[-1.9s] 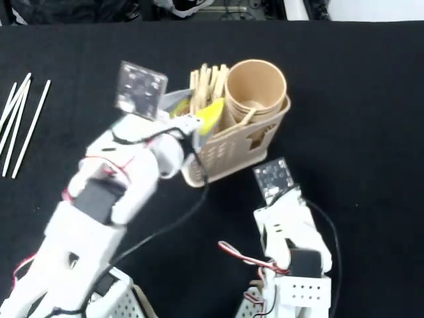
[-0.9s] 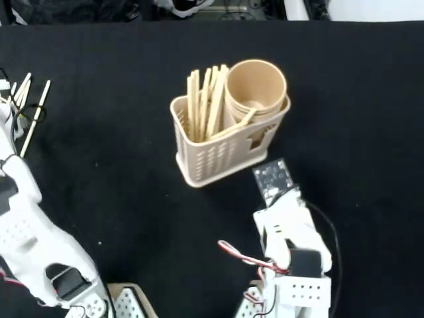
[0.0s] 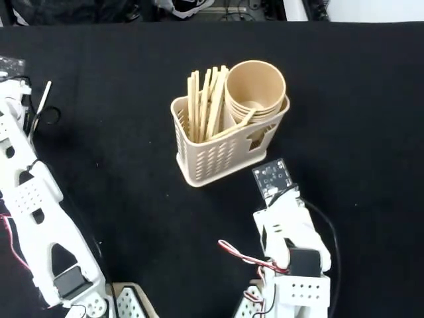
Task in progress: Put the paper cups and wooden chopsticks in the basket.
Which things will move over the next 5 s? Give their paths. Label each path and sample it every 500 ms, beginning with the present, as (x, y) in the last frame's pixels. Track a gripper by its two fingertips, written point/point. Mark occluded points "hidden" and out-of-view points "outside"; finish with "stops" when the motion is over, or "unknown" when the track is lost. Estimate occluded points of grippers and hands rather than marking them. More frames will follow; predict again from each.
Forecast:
beige plastic basket: (229, 134) (229, 134) (229, 134) (229, 134) (229, 134) (229, 134) (229, 134) (229, 134) (229, 134) (227, 137) (210, 135)
stack of brown paper cups: (255, 96) (255, 96) (255, 96) (255, 96) (255, 96) (255, 96) (255, 96) (255, 96) (255, 96) (252, 101) (235, 106)
bundle of wooden chopsticks: (207, 111) (207, 111) (207, 111) (207, 111) (207, 111) (207, 111) (207, 111) (207, 111) (207, 111) (205, 114) (189, 113)
wooden chopstick: hidden hidden hidden (103, 70) (163, 63) (178, 51) (188, 76) (200, 109) (200, 115) (198, 117) (183, 114)
wooden chopstick: hidden hidden hidden (101, 70) (161, 63) (176, 51) (184, 75) (195, 108) (195, 115) (193, 117) (179, 114)
left gripper: (7, 110)/(29, 110) (23, 110)/(38, 108) (17, 78)/(27, 77) (79, 57)/(89, 58) (159, 47)/(168, 49) (171, 30)/(180, 31) (174, 52)/(190, 55) (179, 85)/(203, 90) (146, 103)/(176, 106) (156, 108)/(180, 110) (157, 108)/(165, 108)

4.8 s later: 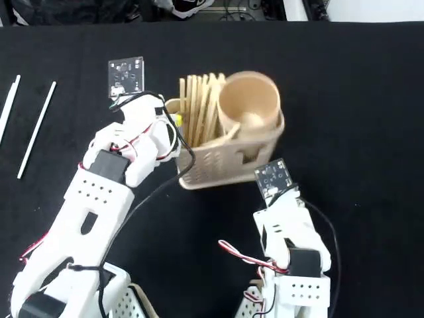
beige plastic basket: (224, 140) (189, 127) (162, 112) (158, 109) stops
stack of brown paper cups: (248, 108) (215, 102) (185, 84) (180, 80) stops
bundle of wooden chopsticks: (202, 118) (170, 105) (144, 89) (141, 86) stops
wooden chopstick: (195, 120) (165, 106) (141, 90) (138, 87) stops
wooden chopstick: (191, 120) (162, 105) (137, 89) (134, 86) stops
wooden chopstick: (5, 121) (5, 121) (5, 121) hidden (5, 121) (5, 121) (5, 121) hidden hidden hidden (44, 89)
wooden chopstick: (1, 126) (1, 126) (1, 126) hidden (1, 126) (1, 126) (1, 126) hidden hidden hidden (48, 102)
left gripper: (170, 116)/(180, 117) (137, 95)/(144, 96) (116, 76)/(125, 77) (71, 65)/(104, 69) (0, 86)/(16, 87) (0, 103)/(17, 102) (0, 108)/(23, 105) (0, 103)/(14, 102) (0, 99)/(5, 98) (11, 83)/(13, 82) (39, 57)/(47, 55)

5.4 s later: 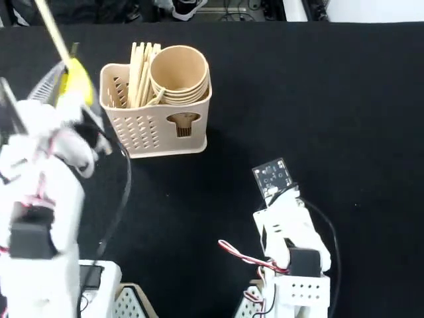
wooden chopstick: hidden hidden (38, 129) (38, 129) (38, 129) (38, 129) (38, 128) (31, 125) (25, 122) (22, 117) (21, 126)
wooden chopstick: (134, 86) (133, 92) (132, 95) (130, 89) stops
wooden chopstick: (70, 63) (90, 59) (105, 56) (113, 61) (153, 80) stops
wooden chopstick: (77, 81) (46, 124) (21, 158) (21, 158) (21, 158) (21, 158) (20, 158) hidden hidden (25, 140) (24, 147)
left gripper: (65, 60)/(74, 58) (82, 44)/(90, 42) (96, 33)/(104, 31) (94, 47)/(107, 44) (75, 70)/(108, 63) (21, 112)/(41, 105) (0, 138)/(18, 134) (10, 134)/(28, 131) (17, 125)/(29, 123) (17, 117)/(23, 116) (10, 131)/(25, 130)

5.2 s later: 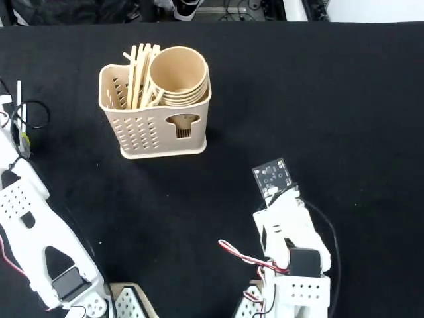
wooden chopstick: (21, 130) (23, 129) (21, 128) (21, 138) hidden hidden hidden hidden hidden (19, 131) hidden
left gripper: (8, 136)/(26, 135) (19, 134)/(30, 133) (20, 128)/(28, 127) (3, 118)/(11, 117) (9, 121)/(17, 120) (14, 124)/(23, 123) (15, 125)/(24, 123) (14, 124)/(22, 122) (13, 123)/(21, 121) (16, 125)/(23, 123) (25, 123)/(32, 121)

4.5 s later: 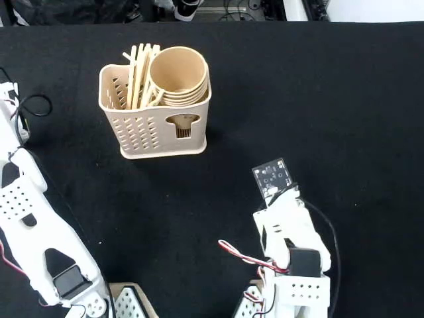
wooden chopstick: (19, 131) hidden hidden hidden (20, 98) (74, 55) (103, 55) (116, 74) (126, 90) stops
wooden chopstick: hidden hidden hidden hidden (24, 106) (79, 64) (105, 63) (119, 77) (130, 89) stops
left gripper: (16, 125)/(23, 123) (25, 123)/(32, 121) (13, 117)/(20, 116) (2, 124)/(4, 122) (5, 89)/(12, 87) (59, 34)/(68, 31) (97, 51)/(106, 49) (71, 91)/(88, 89) (51, 135)/(73, 132) (81, 183)/(92, 182) (83, 196)/(92, 196)

